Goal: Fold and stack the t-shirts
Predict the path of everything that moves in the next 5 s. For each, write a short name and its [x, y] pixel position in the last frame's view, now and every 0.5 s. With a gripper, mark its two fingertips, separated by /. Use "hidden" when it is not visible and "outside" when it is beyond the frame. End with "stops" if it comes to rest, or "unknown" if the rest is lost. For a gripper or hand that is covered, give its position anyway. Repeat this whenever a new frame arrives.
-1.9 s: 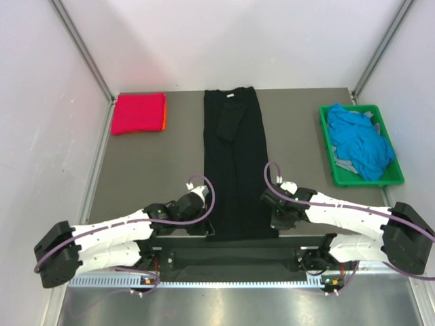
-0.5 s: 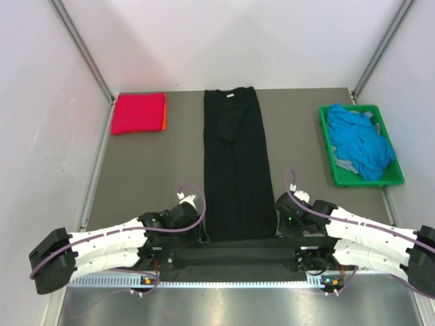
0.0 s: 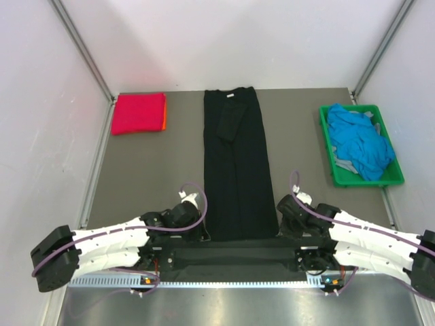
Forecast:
black t-shirt: [237, 166] [237, 166] [236, 154] [235, 142] [235, 136] stops
robot's left gripper: [208, 238]/[209, 238] [210, 236]/[210, 236] [213, 204]/[213, 204] [211, 158]/[211, 158] [209, 140]/[209, 140] [207, 133]/[207, 133] [208, 131]/[208, 131] [201, 128]/[203, 127] [210, 141]/[212, 140] [211, 129]/[213, 128] [209, 130]/[211, 130]
robot's right gripper: [278, 233]/[280, 234] [278, 229]/[278, 229] [269, 196]/[269, 196] [263, 158]/[263, 158] [260, 132]/[260, 132] [259, 125]/[259, 125] [262, 124]/[262, 124] [259, 121]/[262, 121] [265, 139]/[271, 140] [257, 131]/[265, 131] [257, 129]/[264, 128]

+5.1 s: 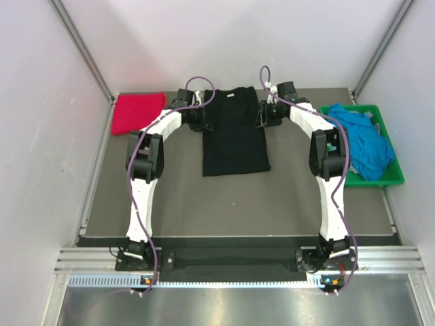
black t-shirt: [235, 133] [235, 133] [235, 133] [235, 133] [235, 133] [235, 133] [235, 133] [238, 137] [243, 144] stops
robot's left gripper: [209, 130]/[211, 130] [209, 130]/[211, 129] [209, 128]/[211, 128] [202, 124]/[207, 123] [200, 161]/[205, 160] [202, 168]/[207, 167] [203, 169]/[203, 169] [204, 173]/[204, 173] [205, 189]/[205, 189] [214, 169]/[214, 169] [218, 177]/[218, 177]
robot's right gripper: [256, 127]/[263, 127] [258, 125]/[259, 125] [262, 123]/[262, 123] [260, 127]/[268, 128] [262, 157]/[273, 158] [259, 159]/[269, 159] [263, 167]/[267, 167] [270, 177]/[270, 177] [276, 188]/[279, 188] [284, 184]/[285, 185] [278, 189]/[278, 189]

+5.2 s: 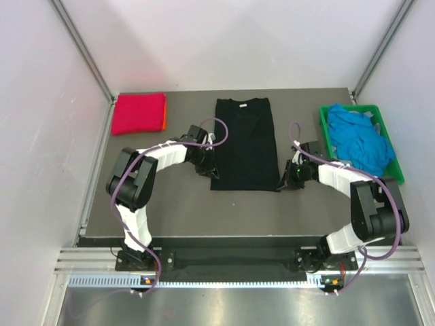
robot's left gripper: [218, 177]/[218, 177] [211, 147]/[213, 147] [214, 148]/[217, 147] [214, 140]/[218, 139] [215, 139]/[215, 139] [215, 139]/[215, 139] [215, 138]/[215, 138] [208, 138]/[212, 137] [204, 170]/[210, 168] [209, 186]/[214, 184] [213, 187]/[214, 186]
robot's right gripper: [278, 188]/[278, 188] [269, 146]/[274, 146] [269, 138]/[277, 138] [268, 138]/[276, 137] [271, 139]/[272, 139] [274, 140]/[274, 140] [274, 139]/[274, 139] [275, 136]/[283, 138] [282, 176]/[292, 184] [277, 183]/[285, 192] [278, 186]/[281, 190]

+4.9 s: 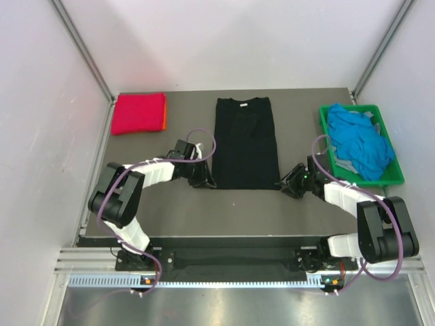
black t-shirt: [245, 145] [246, 147] [249, 155] [250, 159] [251, 152] [249, 146] [247, 143] stops
robot's left gripper: [212, 187]/[215, 186] [217, 190]/[217, 190] [218, 191]/[218, 191] [223, 196]/[223, 196] [222, 151]/[222, 151] [216, 122]/[216, 122] [213, 120]/[213, 120] [207, 115]/[210, 114] [221, 145]/[223, 145] [218, 161]/[220, 161] [222, 127]/[224, 127]
robot's right gripper: [277, 184]/[282, 190] [282, 190]/[282, 190] [291, 194]/[291, 194] [301, 191]/[301, 191] [294, 150]/[294, 150] [277, 117]/[277, 117] [270, 114]/[270, 114] [270, 113]/[276, 115] [271, 140]/[282, 142] [277, 160]/[281, 161] [270, 129]/[281, 130]

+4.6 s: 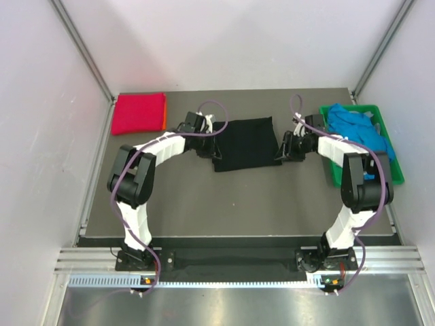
black t-shirt: [245, 144] [245, 144] [245, 144] [245, 144] [245, 144] [245, 144] [245, 144] [245, 144] [245, 144] [244, 144] [229, 139]
robot's left gripper: [218, 157]/[220, 157] [222, 130]/[224, 130] [217, 124]/[219, 124] [217, 123]/[219, 123] [202, 115]/[206, 113] [209, 151]/[213, 149] [212, 152]/[217, 149] [209, 147]/[221, 141] [213, 143]/[223, 138] [221, 143]/[221, 143] [208, 131]/[208, 131]
robot's right gripper: [276, 158]/[283, 160] [269, 128]/[280, 130] [272, 124]/[276, 126] [273, 119]/[276, 121] [268, 119]/[274, 124] [266, 124]/[267, 126] [263, 120]/[266, 125] [263, 120]/[266, 125] [263, 120]/[266, 125] [273, 119]/[278, 125] [278, 130]/[283, 135]

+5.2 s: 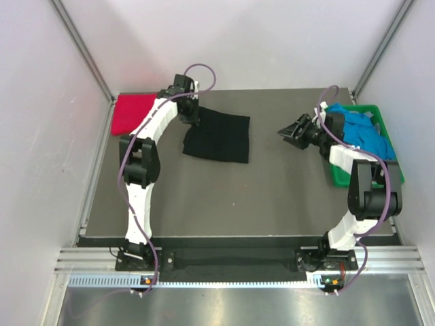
black t-shirt: [218, 136] [184, 121] [169, 114] [157, 109] [151, 107] [147, 109] [144, 111] stops
robot's left gripper: [196, 124]/[196, 124] [168, 106]/[168, 106] [153, 98]/[153, 98] [138, 91]/[138, 91] [132, 87]/[132, 87] [123, 93]/[123, 93] [109, 94]/[126, 98] [156, 114]/[177, 114] [195, 146]/[211, 146] [195, 132]/[210, 134] [191, 122]/[207, 124]
robot's right gripper: [278, 133]/[283, 138] [273, 133]/[278, 138] [269, 133]/[275, 138] [269, 133]/[275, 139] [269, 133]/[275, 138] [268, 135]/[274, 140] [265, 140]/[272, 145] [265, 134]/[281, 139] [271, 141]/[290, 142] [277, 138]/[297, 141] [282, 131]/[304, 133]

